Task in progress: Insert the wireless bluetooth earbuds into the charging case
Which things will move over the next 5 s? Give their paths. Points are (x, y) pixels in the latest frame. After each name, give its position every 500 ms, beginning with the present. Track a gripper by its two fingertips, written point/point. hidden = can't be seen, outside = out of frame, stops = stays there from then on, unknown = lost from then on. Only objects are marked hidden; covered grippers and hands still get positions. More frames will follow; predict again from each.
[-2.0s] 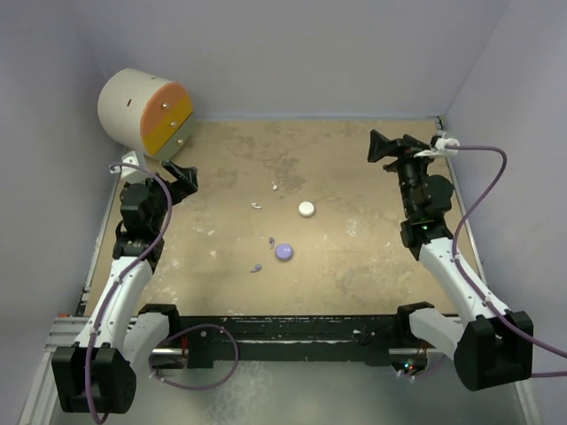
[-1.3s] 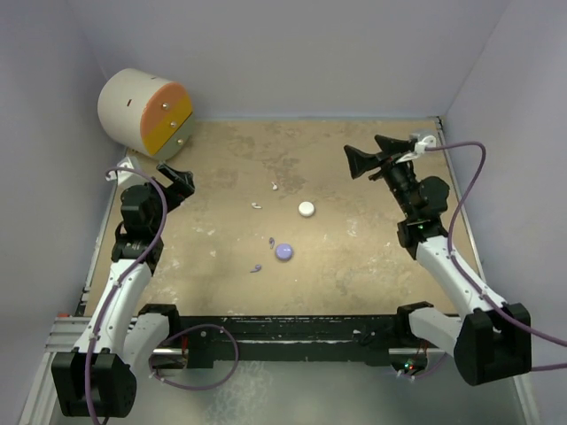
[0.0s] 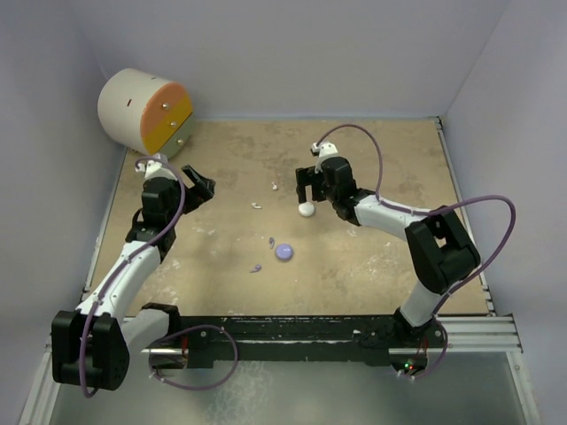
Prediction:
white charging case: (307, 209) (307, 209) (307, 209) hidden hidden hidden (260, 205) (257, 199) stops
robot's left gripper: (191, 194)/(213, 182) (191, 197)/(213, 185) (192, 198)/(214, 186) (192, 198)/(214, 186) (198, 196)/(218, 184) (224, 202)/(235, 193) (241, 190)/(249, 184) (247, 196)/(255, 191) (250, 195)/(256, 192) stops
robot's right gripper: (297, 190)/(323, 182) (296, 207)/(320, 198) (299, 210)/(319, 202) (300, 212)/(315, 205) (297, 211)/(310, 204) (267, 194)/(279, 183) (254, 211)/(264, 199) (249, 205)/(259, 193) (249, 206)/(259, 193) (249, 206)/(259, 193) (250, 212)/(264, 194)

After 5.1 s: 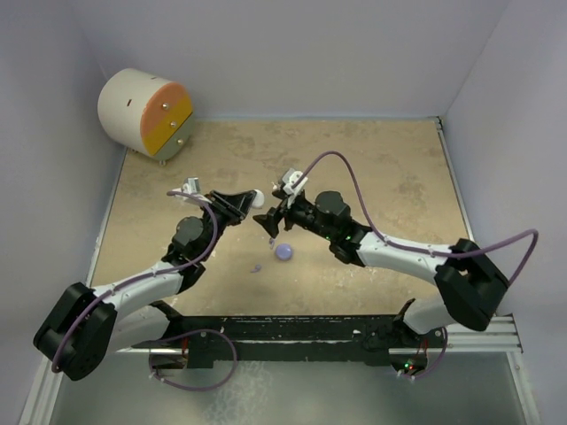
white charging case: (257, 198) (256, 202) (256, 205) (255, 208) (258, 211) (261, 213) (259, 211) stops
robot's left gripper: (251, 192)/(254, 191) (250, 190)/(253, 189) (252, 202)/(254, 200) (253, 202)/(255, 200) (256, 205)/(258, 203) (258, 206)/(260, 204) (254, 205)/(256, 203) stops
robot's right gripper: (253, 216)/(271, 193) (269, 203)/(293, 184) (269, 199)/(293, 187) (263, 205)/(287, 192) (260, 201)/(283, 189) (262, 200)/(286, 189) (268, 202)/(293, 191) (267, 212)/(291, 202) (268, 211)/(293, 201) (269, 202)/(295, 192) (266, 210)/(291, 200)

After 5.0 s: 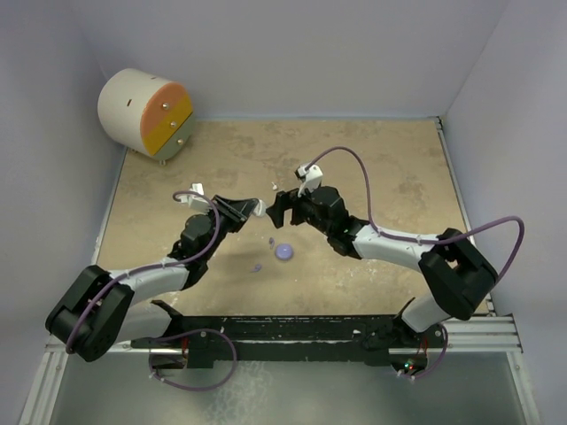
white charging case: (258, 208) (257, 207) (258, 205) (258, 203) (243, 200) (222, 200) (214, 205) (213, 206) stops
robot's left gripper: (255, 202)/(257, 200) (256, 202)/(258, 200) (259, 198)/(260, 196) (258, 196)/(259, 194) (233, 188)/(234, 186) (216, 196)/(216, 193) (208, 199)/(208, 195) stops
robot's right gripper: (267, 210)/(291, 199) (264, 209)/(289, 199) (262, 212)/(287, 202) (261, 210)/(286, 199) (260, 206)/(284, 195) (247, 194)/(269, 184) (247, 198)/(264, 190) (247, 207)/(261, 199) (246, 208)/(257, 202) stops

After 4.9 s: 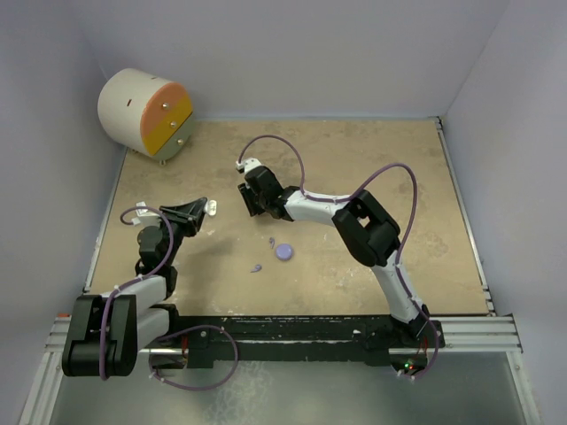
robot's right gripper: (249, 207)/(257, 203) (247, 207)/(253, 203) (246, 207)/(254, 203) (248, 206)/(256, 202) (250, 205)/(257, 201) (252, 203)/(259, 199) (256, 201)/(263, 197) (258, 203)/(265, 199) (261, 203)/(265, 200) stops

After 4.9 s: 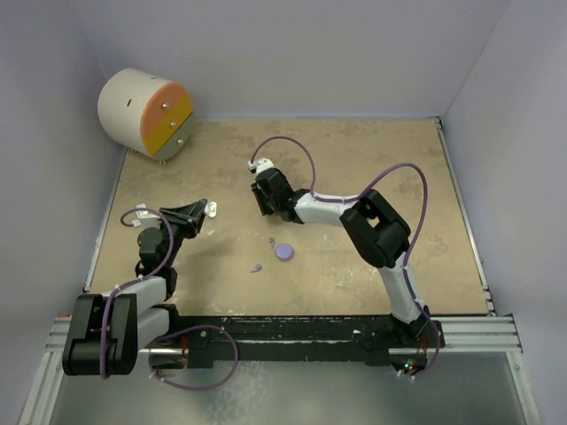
white charging case: (211, 209) (211, 209) (211, 209) (222, 198) (234, 190) (240, 190) (241, 190) (243, 187) (246, 185) stops
white earbud: hidden hidden hidden (254, 197) (262, 216) (265, 219) (261, 197) (256, 183) (252, 180) stops
robot's left gripper: (205, 204)/(205, 200) (205, 204)/(205, 200) (206, 204)/(205, 200) (214, 195)/(213, 191) (229, 183)/(227, 180) (237, 184)/(236, 181) (237, 185)/(235, 182) (238, 181)/(236, 178) (245, 180)/(243, 177) stops
robot's right gripper: (262, 205)/(268, 202) (263, 205)/(267, 203) (258, 205)/(261, 203) (252, 195)/(254, 193) (260, 211)/(262, 208) (264, 220)/(266, 218) (260, 199)/(262, 197) (256, 182)/(258, 180) (251, 182)/(253, 179) stops

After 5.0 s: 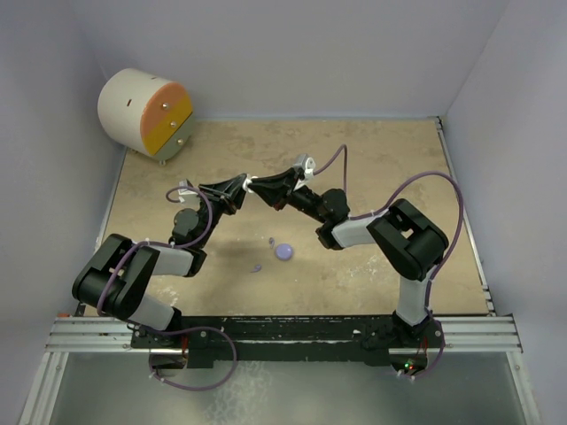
robot's right gripper: (249, 183)/(251, 180) (252, 180)/(253, 178) (253, 181)/(254, 178) (255, 183)/(257, 179) (260, 186)/(265, 179) (279, 145)/(297, 126) (275, 156)/(296, 143) (263, 169)/(284, 156) (262, 173)/(282, 160) (261, 175)/(281, 163) (259, 178)/(278, 165)

